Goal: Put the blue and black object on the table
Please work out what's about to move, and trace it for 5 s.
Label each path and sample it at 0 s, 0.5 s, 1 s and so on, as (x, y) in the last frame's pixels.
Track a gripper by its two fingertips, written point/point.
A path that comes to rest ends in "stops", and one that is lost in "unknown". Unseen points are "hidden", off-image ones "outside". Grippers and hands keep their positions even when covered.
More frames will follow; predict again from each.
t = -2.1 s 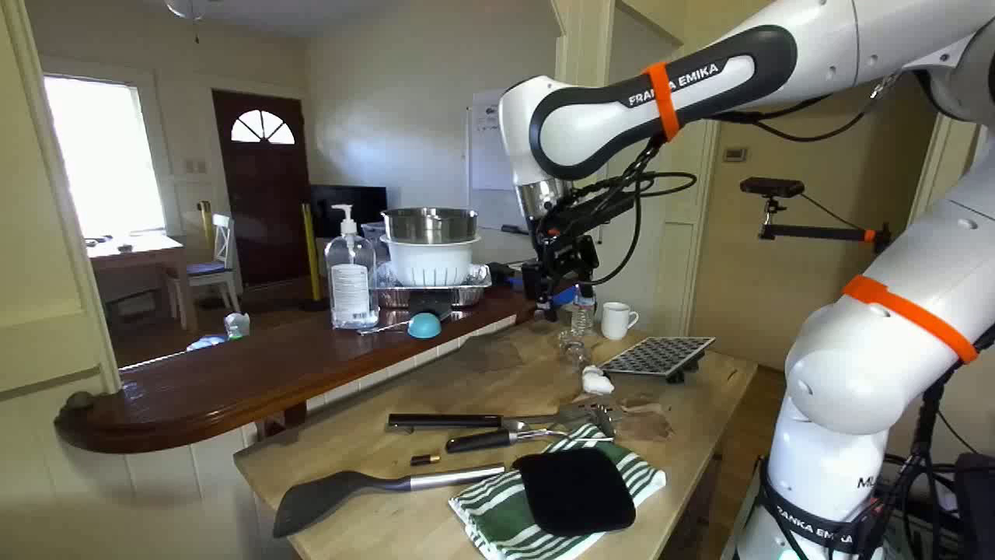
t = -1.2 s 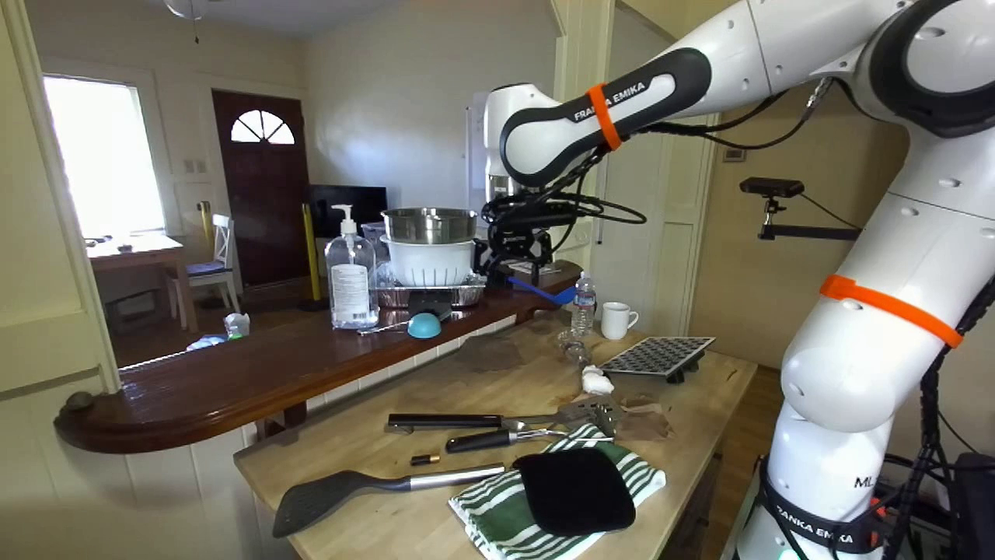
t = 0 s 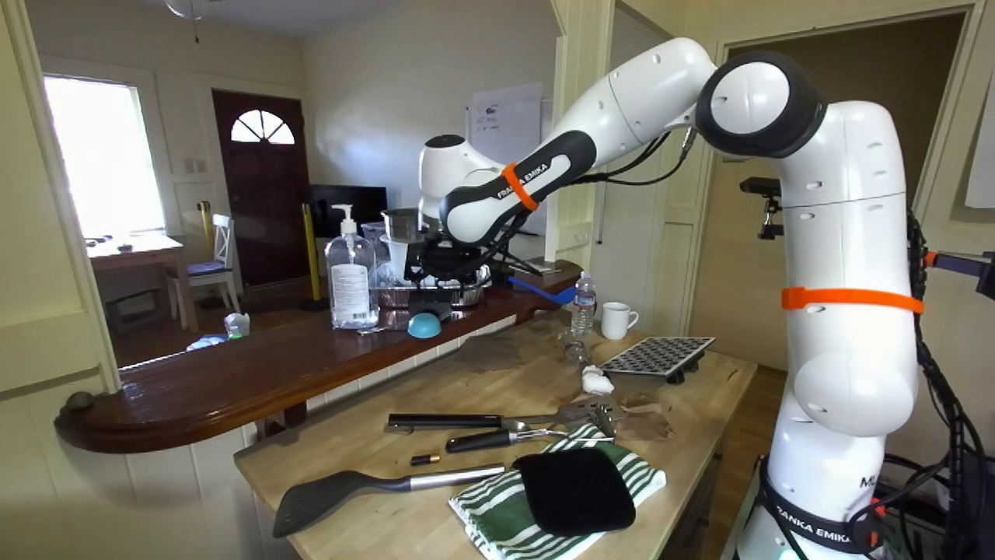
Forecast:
blue and black scoop: (428, 316) (428, 316) (428, 316) (428, 316) (428, 316) (426, 316) (425, 316) (421, 316) (417, 310) (460, 307) (520, 305)
gripper: (460, 295)/(421, 294) (454, 292)/(416, 287) (445, 298)/(407, 294) (443, 304)/(407, 300) (439, 314)/(414, 311) (435, 316)/(415, 314) (431, 315)/(421, 314) (427, 315)/(417, 314) (423, 311)/(412, 310) (435, 298)/(424, 297) (502, 306)/(490, 308)

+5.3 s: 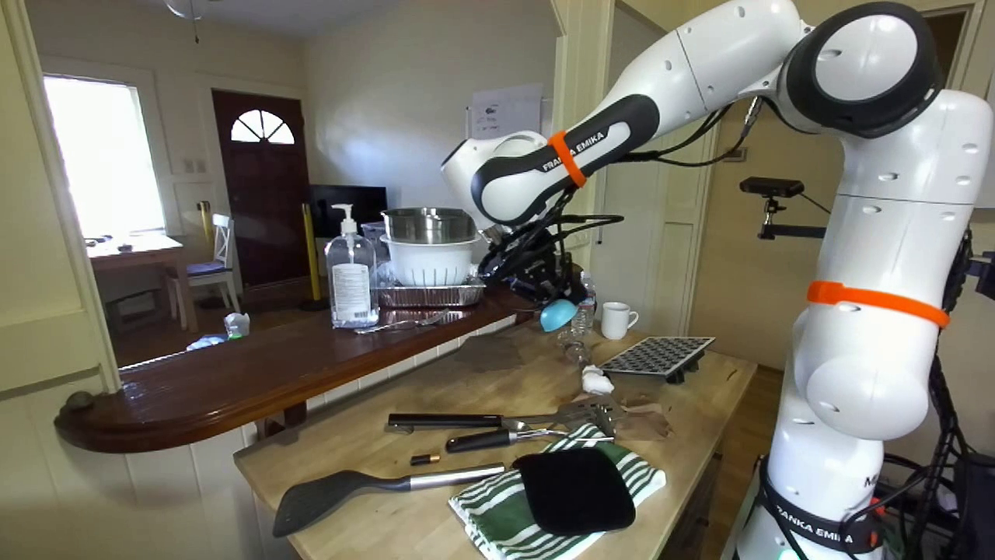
blue and black scoop: (560, 303) (578, 303) (585, 304) (573, 304) (563, 298) (560, 304) (555, 318) (548, 335) (542, 352) (537, 362) (534, 366)
gripper: (568, 303)/(558, 308) (586, 306)/(576, 312) (599, 302)/(592, 310) (580, 299)/(577, 308) (564, 288)/(562, 298) (563, 289)/(561, 299) (553, 315)/(552, 325) (546, 337)/(545, 347) (538, 351)/(536, 360) (535, 354)/(532, 363) (534, 351)/(528, 367)

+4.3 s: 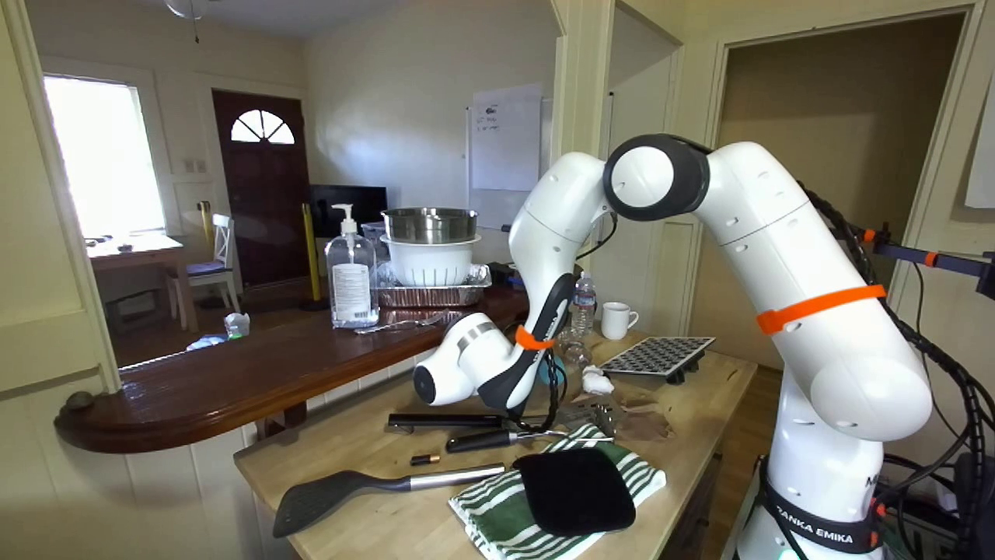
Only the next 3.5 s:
gripper: (536, 352)/(534, 360) (534, 352)/(530, 367) (532, 347)/(525, 368) (519, 337)/(507, 369) (508, 325)/(493, 357) (501, 314)/(484, 350) (521, 314)/(492, 340) (538, 304)/(503, 320)

